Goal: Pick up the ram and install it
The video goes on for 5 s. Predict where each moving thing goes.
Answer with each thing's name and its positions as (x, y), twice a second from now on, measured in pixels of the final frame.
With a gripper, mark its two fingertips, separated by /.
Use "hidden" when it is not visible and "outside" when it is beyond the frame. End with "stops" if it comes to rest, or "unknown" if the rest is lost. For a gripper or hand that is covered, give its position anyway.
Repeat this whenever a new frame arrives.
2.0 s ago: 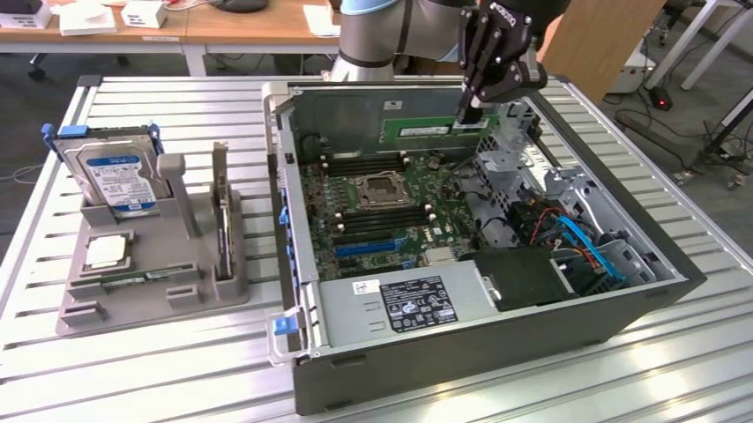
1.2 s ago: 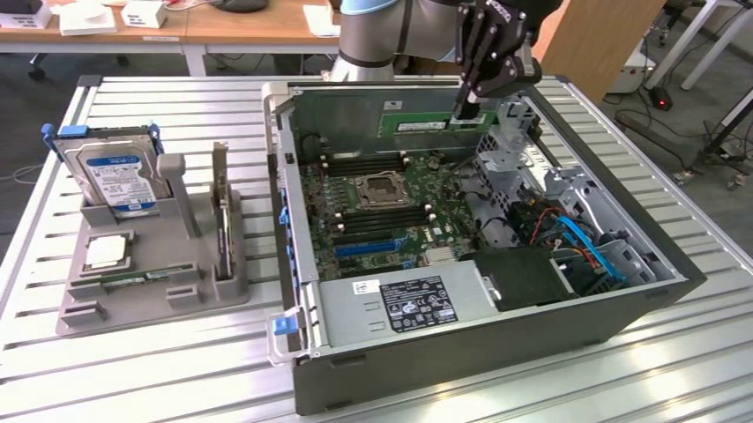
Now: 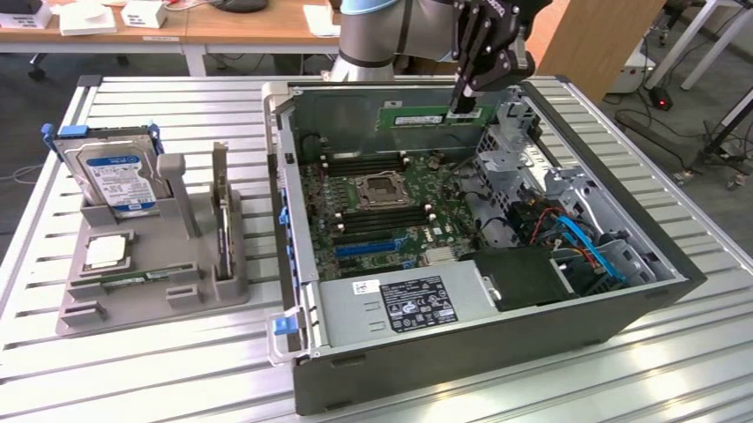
green RAM module: (434, 118) (433, 115) (431, 113) (430, 111) (429, 112) (426, 116) (425, 120) (423, 125) (422, 131) (421, 136) (419, 138)
gripper: (444, 130)/(444, 130) (443, 127)/(443, 128) (443, 125)/(443, 126) (441, 122)/(441, 122) (441, 122)/(441, 122) (440, 127)/(440, 127) (438, 133)/(438, 134) (437, 139)/(437, 139) (436, 145)/(436, 145) (434, 151)/(434, 151) (434, 153)/(434, 153)

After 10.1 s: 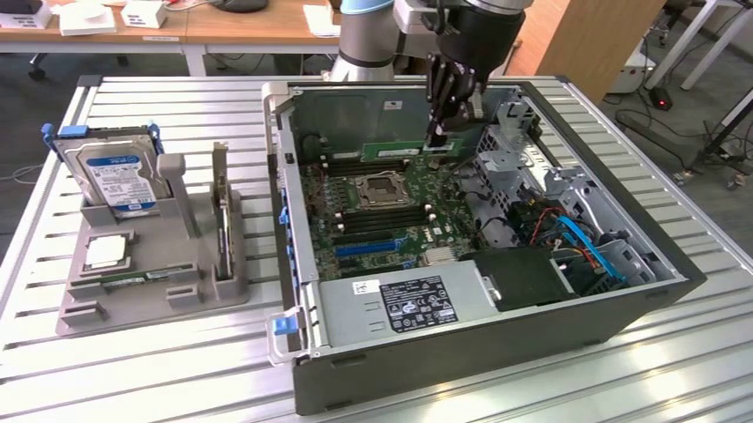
green RAM module: (412, 150) (411, 154) (410, 157) (409, 161) (409, 161) (408, 164) (407, 166) stops
gripper: (429, 165)/(429, 166) (428, 170)/(428, 170) (428, 173)/(428, 173) (427, 177)/(427, 178) (427, 178)/(427, 178) (426, 179)/(426, 180) (425, 182)/(425, 182) (424, 185)/(424, 185) stops

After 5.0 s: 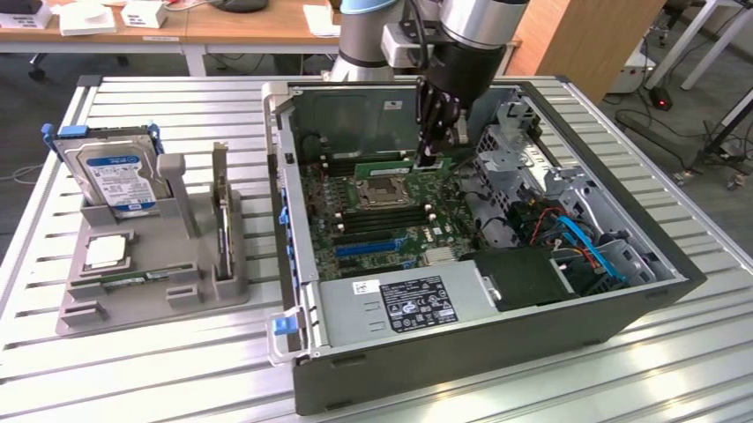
gripper: (420, 186)/(420, 186) (420, 187)/(420, 188) (420, 188)/(420, 188) (420, 189)/(420, 189) (419, 189)/(420, 189) (420, 189)/(420, 189) (419, 190)/(419, 190) (419, 193)/(419, 193) (418, 196)/(418, 197) stops

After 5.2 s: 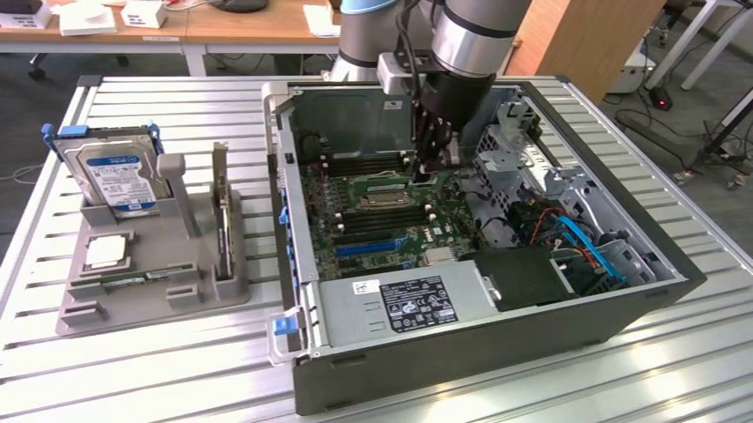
green RAM module: (399, 184) (398, 187) (398, 189) (397, 191) (397, 193) (397, 194) (396, 196) (395, 198) (394, 200) stops
gripper: (417, 203)/(417, 203) (417, 205)/(417, 205) (416, 207)/(416, 208) (416, 208)/(416, 208) (416, 210)/(416, 211) (415, 213)/(415, 213) (415, 215)/(415, 215) (415, 217)/(415, 217) stops

